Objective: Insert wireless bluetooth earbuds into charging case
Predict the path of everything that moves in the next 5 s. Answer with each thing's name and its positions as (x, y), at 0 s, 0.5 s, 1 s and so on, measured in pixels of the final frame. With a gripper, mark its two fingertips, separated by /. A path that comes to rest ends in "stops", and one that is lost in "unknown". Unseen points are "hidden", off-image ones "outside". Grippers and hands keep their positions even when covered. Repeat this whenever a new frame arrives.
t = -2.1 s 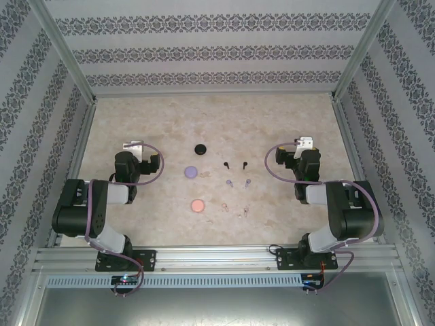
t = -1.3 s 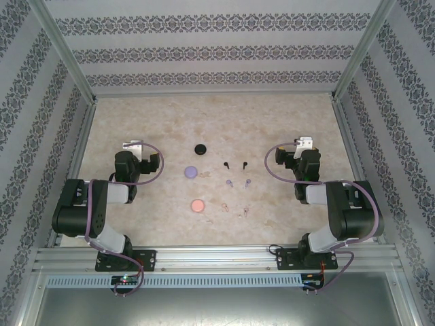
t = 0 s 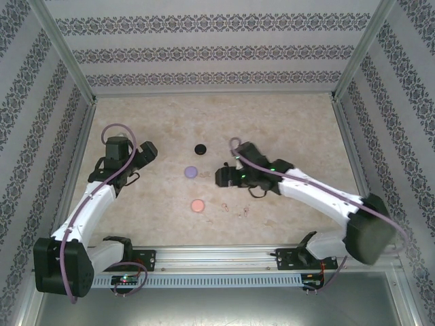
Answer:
pink charging case: (197, 206) (197, 206) (197, 206) hidden hidden hidden (211, 143) (207, 141) (203, 140) stops
robot's left gripper: (133, 161)/(152, 148) (129, 168)/(147, 152) (122, 166)/(140, 150) (121, 166)/(140, 149) (122, 166)/(140, 149) (130, 167)/(148, 151) (153, 162)/(167, 152) (184, 156)/(196, 153) (196, 148)/(204, 147) (199, 144)/(204, 143) (201, 142)/(204, 141)
robot's right gripper: (217, 179)/(236, 179) (192, 198)/(210, 196) (191, 204)/(209, 201) (189, 206)/(206, 204) (190, 208)/(203, 206) (194, 205)/(205, 204) (210, 144)/(219, 149) (201, 135)/(207, 143) (199, 135)/(205, 143) stops

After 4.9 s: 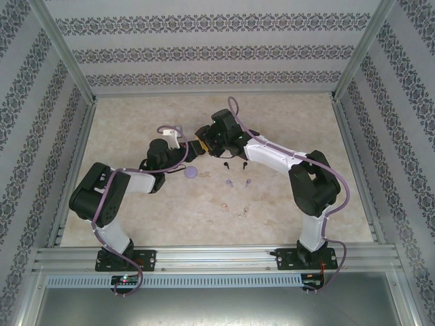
pink charging case: (202, 141) (203, 141) (203, 141) (210, 138) (213, 142) (212, 142) (211, 141) (213, 141) stops
robot's left gripper: (200, 142)/(204, 142) (202, 142)/(204, 142) (203, 142)/(205, 142) (211, 136)/(212, 136) (212, 143)/(214, 144) (212, 145)/(213, 145) (210, 142)/(212, 143) (213, 142)/(214, 142) (214, 143)/(215, 143) stops
robot's right gripper: (197, 136)/(202, 145) (197, 137)/(203, 145) (210, 124)/(218, 137) (227, 137)/(240, 138) (217, 149)/(227, 147) (215, 146)/(224, 144) (224, 148)/(233, 147) (220, 146)/(226, 145) (219, 145)/(224, 145) (218, 146)/(222, 146) (219, 145)/(220, 145)

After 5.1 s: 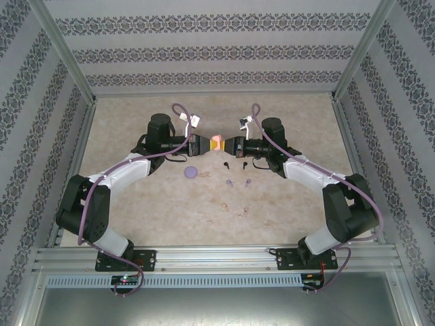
pink charging case: (216, 142) (217, 142) (222, 134) (223, 142) (220, 147) (218, 147) (217, 147) (214, 146) (202, 145) (190, 143) (179, 135)
robot's left gripper: (216, 144)/(217, 144) (213, 140)/(219, 142) (197, 124)/(209, 131) (205, 140)/(213, 145) (213, 146)/(217, 150) (215, 149)/(219, 152) (216, 150)/(218, 152) (218, 151)/(219, 152) (208, 143)/(210, 145) (192, 146)/(195, 148) (181, 137)/(185, 138)
robot's right gripper: (219, 145)/(219, 145) (220, 145)/(220, 145) (226, 136)/(226, 136) (232, 141)/(232, 141) (224, 146)/(224, 146) (222, 147)/(222, 147) (221, 146)/(221, 146) (223, 143)/(229, 140) (238, 161)/(249, 158) (222, 193)/(234, 190) (218, 203)/(229, 200)

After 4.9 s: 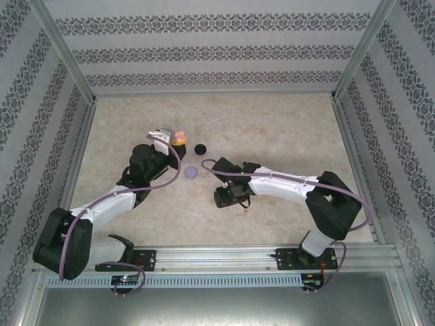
pink charging case: (179, 137) (175, 130) (176, 130) (177, 130) (177, 130) (189, 134) (207, 134) (215, 128) stops
pink earbud: (225, 206) hidden hidden hidden hidden hidden hidden (220, 124) (216, 126) stops
robot's left gripper: (182, 139)/(186, 141) (178, 132)/(182, 133) (178, 132)/(182, 133) (178, 132)/(182, 133) (181, 133)/(184, 134) (191, 138)/(194, 140) (210, 136)/(212, 140) (218, 129)/(221, 133) stops
robot's right gripper: (219, 203)/(230, 200) (220, 205)/(229, 203) (220, 207)/(227, 204) (220, 207)/(226, 205) (221, 204)/(225, 203) (230, 157)/(234, 156) (223, 122)/(228, 121) (219, 124)/(223, 121) (216, 125)/(220, 122) stops

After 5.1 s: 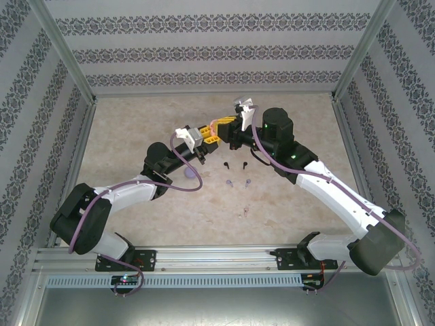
pink charging case: (215, 128) (216, 128) (217, 128) (215, 128) (209, 131) (204, 134) stops
pink earbud: (213, 127) (214, 128) hidden (213, 129) (207, 132) (202, 136) stops
robot's left gripper: (219, 130)/(222, 133) (220, 131)/(223, 135) (220, 131)/(222, 135) (217, 130)/(220, 134) (211, 131)/(214, 135) (206, 136)/(209, 139) stops
robot's right gripper: (214, 125)/(216, 123) (214, 128)/(216, 127) (210, 134)/(219, 126) (239, 119)/(253, 117) (244, 184)/(257, 187) (242, 205)/(252, 206) (242, 206)/(249, 207) (241, 207)/(248, 208) stops

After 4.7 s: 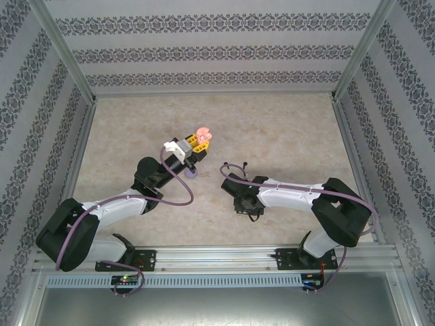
robot's right gripper: (242, 209)/(248, 209) (243, 209)/(246, 210) (241, 189)/(245, 190) (241, 130)/(245, 130) (221, 116)/(225, 115) (211, 121)/(215, 119) (210, 124)/(214, 123) (210, 125)/(213, 124) stops

